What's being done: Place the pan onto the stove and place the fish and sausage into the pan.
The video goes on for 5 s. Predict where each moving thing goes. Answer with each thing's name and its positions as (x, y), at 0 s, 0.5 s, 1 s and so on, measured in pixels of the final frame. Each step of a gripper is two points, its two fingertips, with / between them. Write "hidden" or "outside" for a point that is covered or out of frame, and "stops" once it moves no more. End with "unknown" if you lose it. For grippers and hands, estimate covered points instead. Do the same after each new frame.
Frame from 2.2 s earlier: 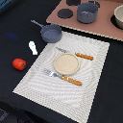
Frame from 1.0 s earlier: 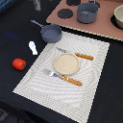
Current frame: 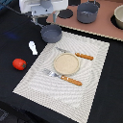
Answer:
gray frying pan: (51, 33) (51, 33) (51, 33) (51, 33) (51, 33) (51, 33) (51, 33) (50, 34) (53, 33) (55, 19) (57, 9)
white robot gripper: (36, 24)/(54, 22) (34, 28)/(52, 27) (33, 32)/(51, 31) (33, 35)/(50, 34) (33, 36)/(49, 35) (35, 36)/(46, 35) (37, 37)/(43, 36) (40, 37)/(42, 37) (42, 34)/(45, 34) (44, 22)/(47, 20) (47, 13)/(50, 11)

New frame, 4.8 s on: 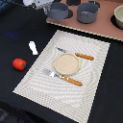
gray frying pan: (57, 10) (59, 7) (60, 5) (62, 3) (63, 5) (63, 7) (64, 9) stops
white robot gripper: (46, 14)/(49, 12) (49, 12)/(52, 10) (52, 10)/(55, 8) (55, 9)/(58, 6) (56, 11)/(59, 8) (57, 13)/(60, 10) (58, 15)/(62, 11) (58, 13)/(68, 6) (52, 8)/(65, 0) (44, 13)/(59, 5) (35, 23)/(53, 14)

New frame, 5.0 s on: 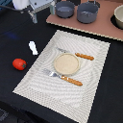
white toy fish: (33, 48) (33, 48) (33, 48) (33, 48) (33, 48) (33, 48) (33, 48) (35, 47) (37, 35) (46, 20) (56, 3)
white robot gripper: (35, 23)/(53, 14) (30, 33)/(48, 26) (26, 42)/(45, 35) (26, 49)/(43, 42) (25, 52)/(42, 46) (25, 53)/(41, 46) (28, 52)/(40, 47) (31, 50)/(39, 47) (33, 39)/(41, 36) (42, 23)/(48, 20) (52, 7)/(57, 3)

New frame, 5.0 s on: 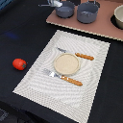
white toy fish: (56, 3) (62, 3) (68, 2) (69, 3) (67, 7) (66, 9) stops
white robot gripper: (52, 7)/(57, 3) (58, 6)/(63, 2) (64, 5)/(68, 1) (65, 6)/(69, 2) (63, 9)/(70, 3) (59, 8)/(68, 2) (53, 7)/(64, 0) (44, 10)/(59, 2) (32, 20)/(51, 10) (26, 35)/(43, 25) (20, 51)/(36, 39)

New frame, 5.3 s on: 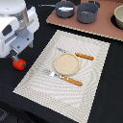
red tomato: (19, 64) (19, 64) (19, 64) (20, 64) (24, 61) (28, 59) (42, 37) (52, 18) (58, 8) (62, 0) (63, 0)
white robot gripper: (16, 61)/(31, 47) (16, 66)/(30, 53) (15, 70)/(29, 58) (16, 72)/(28, 60) (21, 69)/(31, 58) (25, 67)/(33, 56) (39, 45)/(46, 35) (50, 27)/(56, 16) (57, 16)/(61, 6) (62, 7)/(65, 0) (62, 7)/(66, 0)

